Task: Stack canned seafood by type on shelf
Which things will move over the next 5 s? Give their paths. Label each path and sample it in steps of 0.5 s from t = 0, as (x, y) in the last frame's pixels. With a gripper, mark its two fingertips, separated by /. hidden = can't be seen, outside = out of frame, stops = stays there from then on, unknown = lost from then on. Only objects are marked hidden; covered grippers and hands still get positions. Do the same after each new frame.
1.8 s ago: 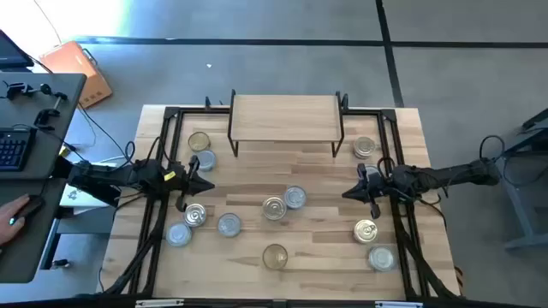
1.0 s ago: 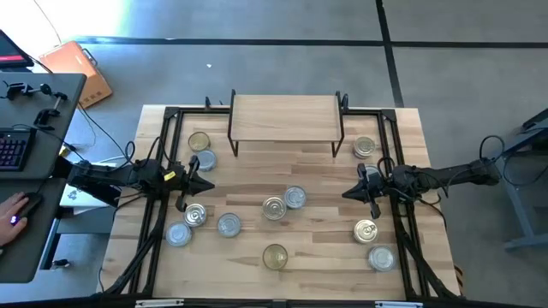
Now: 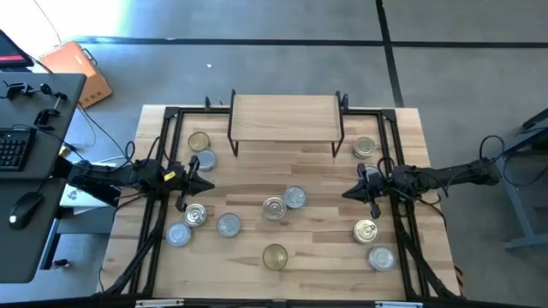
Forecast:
robot's left gripper: (215, 187)/(215, 187) (215, 187)/(215, 187) (215, 187)/(215, 187) (215, 187)/(215, 187) (214, 188)/(214, 188) (214, 183)/(214, 183) (215, 180)/(215, 180) (216, 181)/(216, 181) (219, 183)/(219, 183) (226, 190)/(226, 190) (255, 198)/(255, 200)
robot's right gripper: (342, 196)/(342, 196) (342, 196)/(342, 196) (342, 196)/(342, 196) (341, 194)/(341, 194) (349, 174)/(349, 174) (313, 189)/(313, 188) (298, 213)/(295, 202) (292, 209)/(291, 203) (295, 204)/(295, 204) (299, 203)/(299, 203) (297, 199)/(297, 199)

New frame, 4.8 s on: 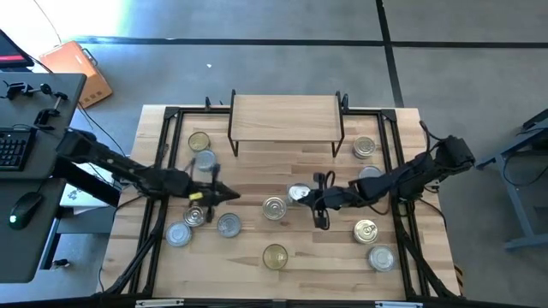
teal-labelled can with silver lid: (299, 194) (295, 197) (292, 199) (287, 202) (272, 204) (277, 195) (281, 186) (286, 177) (299, 142) hidden hidden
robot's left gripper: (241, 197)/(241, 197) (273, 200)/(270, 208) (291, 193)/(287, 203) (291, 199)/(289, 204) (270, 202)/(269, 209) (258, 215)/(255, 222) (260, 210)/(258, 218) (267, 175)/(270, 189) (264, 179)/(266, 191) stops
robot's right gripper: (298, 201)/(298, 201) (294, 199)/(294, 199) (291, 201)/(291, 201) (292, 205)/(292, 204) (295, 215)/(293, 199) (264, 223)/(264, 206) (261, 220)/(262, 212) (291, 179)/(294, 172) (310, 133)/(313, 126) (320, 128)/(323, 120) (316, 139)/(320, 128)

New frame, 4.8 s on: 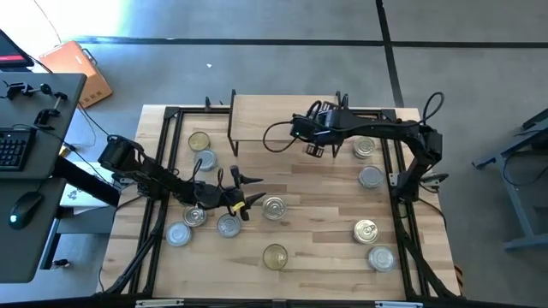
teal-labelled can with silver lid: hidden hidden hidden hidden hidden (310, 114) (320, 109) stops
robot's left gripper: (263, 181)/(266, 193) (263, 181)/(266, 193) (263, 181)/(266, 193) (263, 181)/(266, 193) (263, 182)/(266, 194) (265, 184)/(267, 196) (265, 184)/(267, 196) (265, 184)/(267, 197) (264, 185)/(266, 197) (265, 189)/(267, 201) (270, 215)/(266, 225)
robot's right gripper: (317, 134)/(321, 124) (315, 137)/(321, 125) (309, 131)/(316, 119) (300, 125)/(307, 113) (304, 122)/(309, 112) (313, 112)/(313, 111) (323, 105)/(323, 105) (307, 128)/(307, 128) (316, 185)/(316, 185) (317, 209)/(318, 206) (289, 224)/(289, 211)

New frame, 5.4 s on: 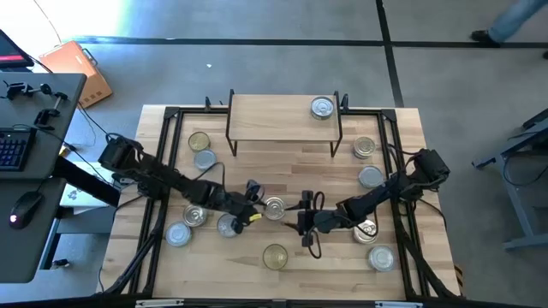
pink and blue labelled can: (274, 209) (275, 209) (277, 206) (279, 204) (279, 189) (277, 165) (276, 151) (276, 151) (276, 151) (276, 150) (271, 171)
robot's left gripper: (267, 206)/(263, 214) (272, 212)/(268, 218) (271, 215)/(271, 215) (277, 212)/(277, 212) (284, 199)/(284, 199) (289, 144)/(289, 144) (284, 159)/(284, 159) (272, 191)/(272, 191) (252, 196)/(252, 196) (248, 200)/(248, 200) (248, 203)/(248, 203)
robot's right gripper: (285, 223)/(285, 210) (285, 223)/(285, 211) (293, 223)/(295, 210) (299, 223)/(301, 211) (304, 219)/(307, 208) (304, 217)/(308, 205) (304, 217)/(308, 205) (295, 217)/(298, 205) (274, 169)/(275, 168) (272, 155)/(272, 155) (264, 172)/(264, 172)

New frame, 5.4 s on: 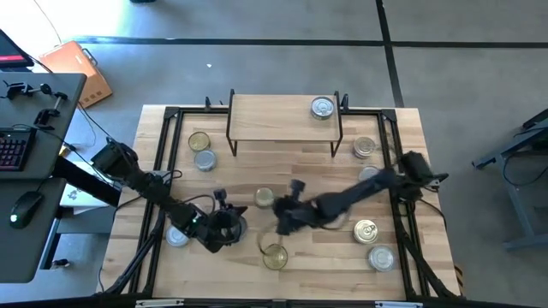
pink and blue labelled can: (265, 198) (265, 201) (268, 202) (271, 202) (271, 199) (269, 193) (268, 188) (268, 188) (268, 191) (267, 199) (268, 204)
robot's left gripper: (247, 208)/(247, 208) (250, 211)/(250, 211) (256, 198)/(256, 200) (263, 203)/(263, 204) (275, 217)/(275, 217) (279, 213)/(279, 213) (265, 217)/(265, 217) (261, 186)/(262, 195) (264, 181)/(266, 194) (262, 205)/(261, 218) (257, 207)/(258, 221)
robot's right gripper: (277, 200)/(277, 200) (285, 217)/(286, 209) (281, 207)/(281, 191) (283, 204)/(283, 200) (275, 198)/(275, 198) (272, 212)/(272, 212) (279, 205)/(280, 200) (280, 192)/(282, 174) (271, 196)/(272, 184) (282, 204)/(283, 199) (287, 214)/(287, 204)

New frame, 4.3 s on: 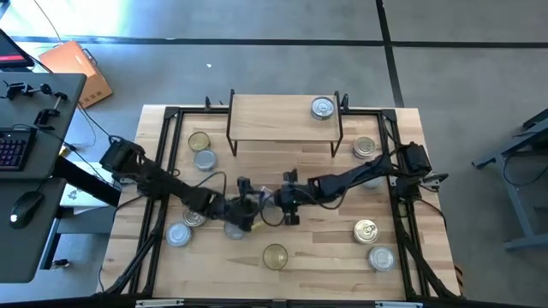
pink and blue labelled can: (266, 198) (268, 202) (269, 206) (270, 209) (274, 209) (276, 208) (277, 210) (280, 210) (283, 210) (285, 209) (285, 202)
robot's left gripper: (264, 194)/(264, 208) (259, 207)/(259, 220) (254, 203)/(256, 216) (265, 204)/(266, 218) (261, 198)/(261, 213) (265, 206)/(265, 220) (273, 200)/(272, 214) (270, 193)/(269, 207) (272, 203)/(272, 217) (274, 199)/(275, 213) (273, 198)/(273, 213)
robot's right gripper: (277, 203)/(277, 196) (291, 208)/(292, 203) (274, 214)/(273, 197) (275, 215)/(272, 198) (289, 218)/(291, 203) (286, 213)/(282, 198) (284, 211)/(277, 198) (286, 214)/(283, 204) (278, 220)/(279, 210) (280, 212)/(282, 202) (280, 208)/(282, 197)

